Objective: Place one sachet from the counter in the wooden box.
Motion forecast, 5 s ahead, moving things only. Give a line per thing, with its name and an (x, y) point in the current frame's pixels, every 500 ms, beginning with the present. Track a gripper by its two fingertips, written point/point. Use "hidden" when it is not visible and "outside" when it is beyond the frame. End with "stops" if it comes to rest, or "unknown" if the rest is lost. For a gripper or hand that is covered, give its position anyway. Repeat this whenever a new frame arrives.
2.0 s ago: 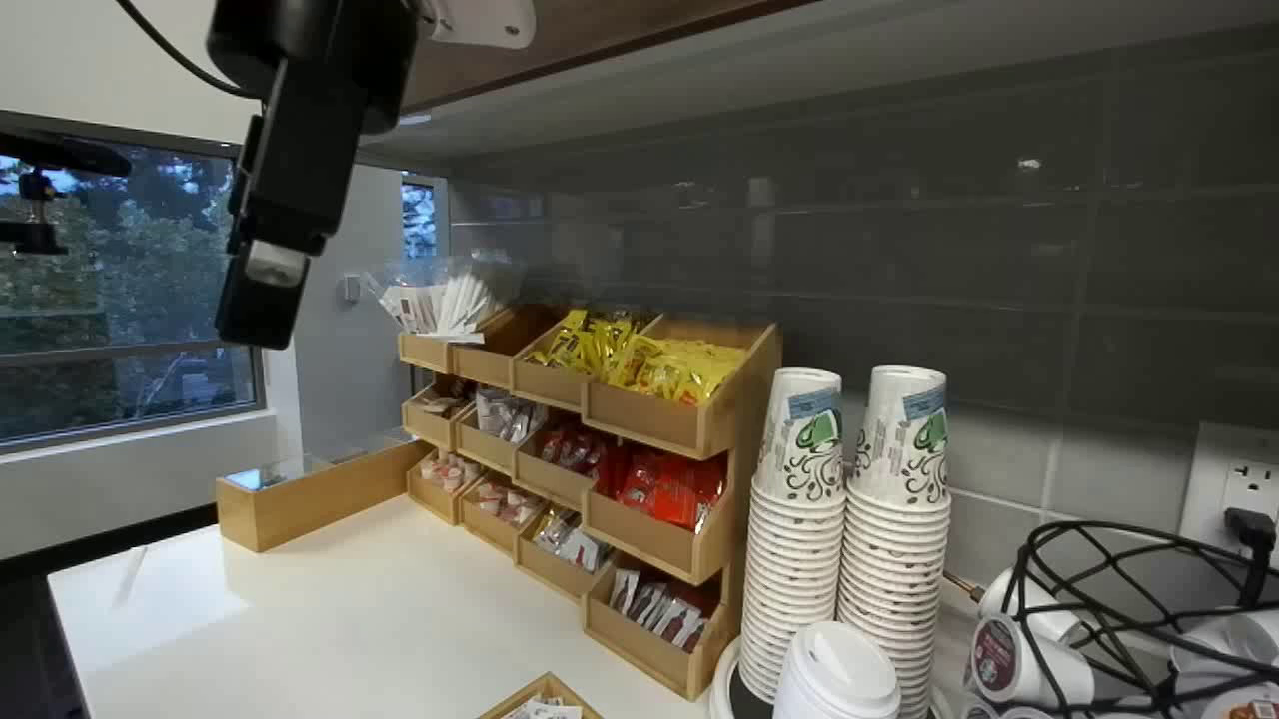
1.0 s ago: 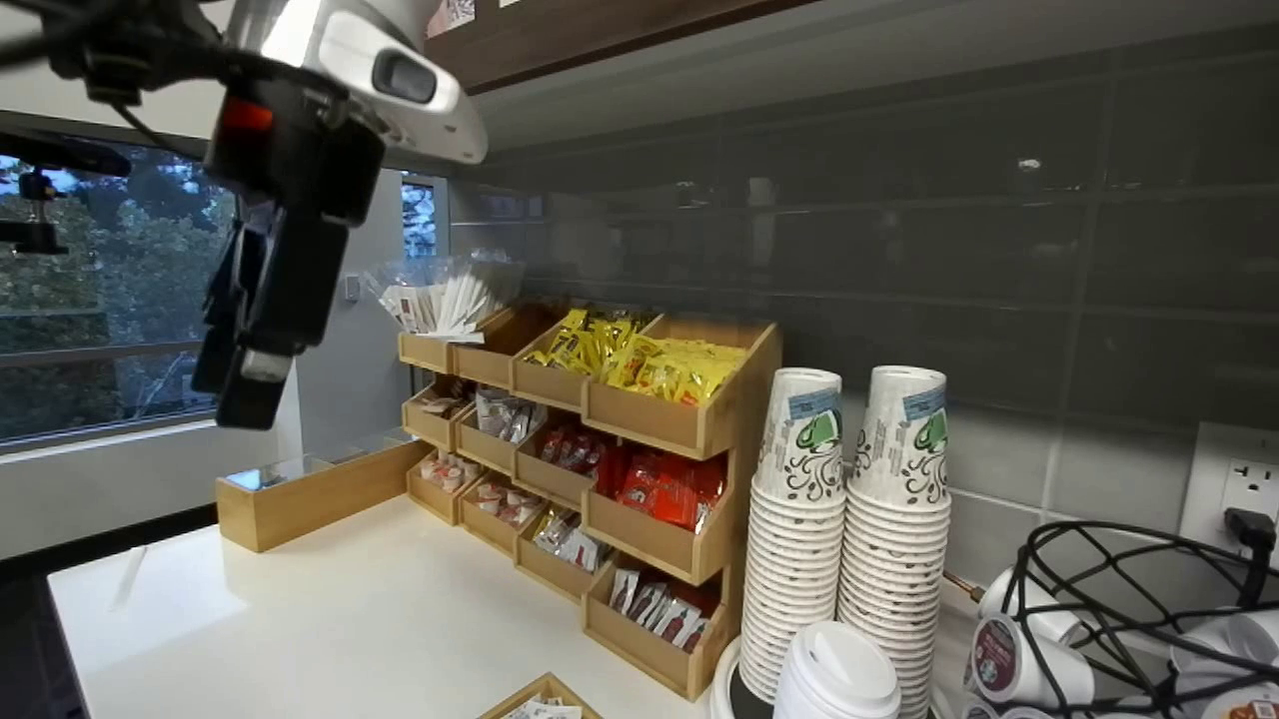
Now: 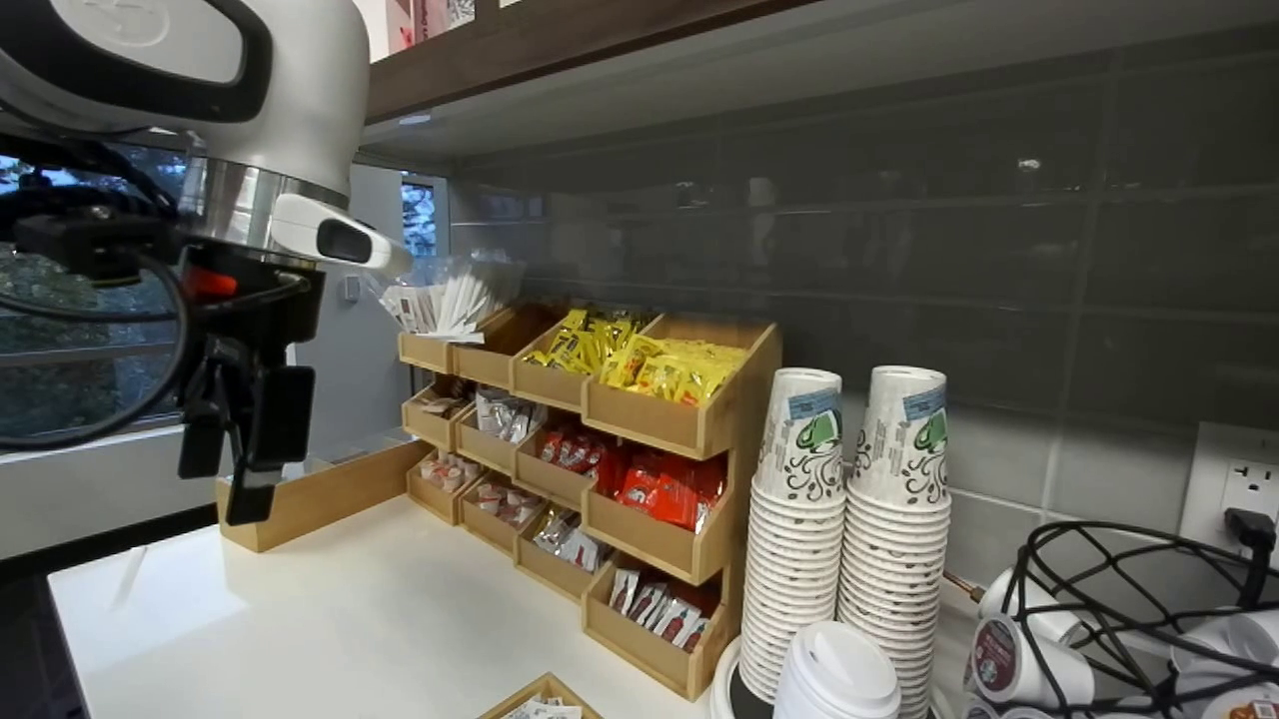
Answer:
gripper: (247, 523)/(200, 481) (279, 571)/(231, 525) (307, 621)/(260, 571) (315, 631)/(271, 578) (336, 628)/(289, 582) (353, 664)/(305, 620) (345, 710)/(303, 660) outside/(307, 695) outside/(322, 714) outside outside

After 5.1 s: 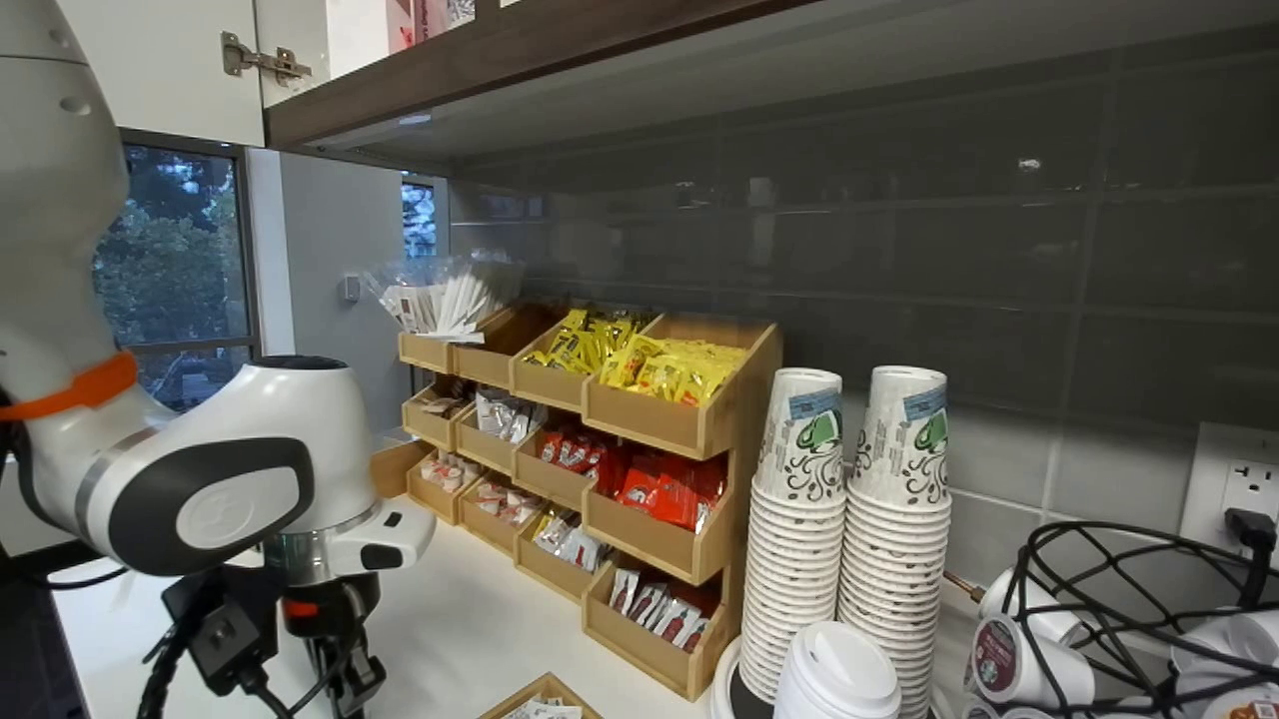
white salt sachet: hidden hidden hidden hidden hidden (352, 703) (392, 650) (448, 630) (497, 633) (521, 656) (533, 685)
gripper: outside (352, 709)/(352, 708) outside/(339, 698) outside/(338, 706) outside/(348, 717) (351, 708)/(350, 707) (399, 652)/(398, 651) (457, 632)/(456, 631) (513, 632)/(513, 631) (537, 655)/(536, 654) (546, 687)/(545, 685)

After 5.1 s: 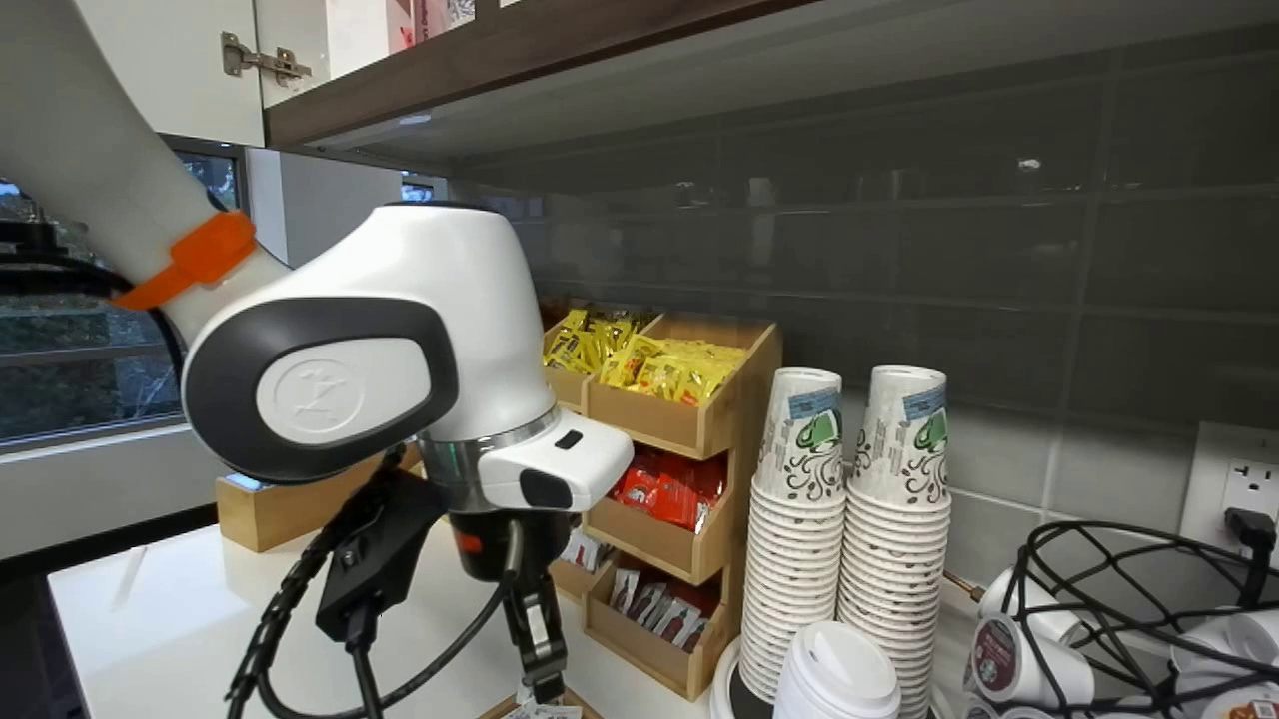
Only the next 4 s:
gripper: (549, 696)/(548, 694) outside/(561, 717) outside outside/(546, 712) outside/(541, 664) (572, 691)/(544, 619) (559, 669)/(530, 599) (530, 660)/(503, 589) (527, 653)/(501, 582)

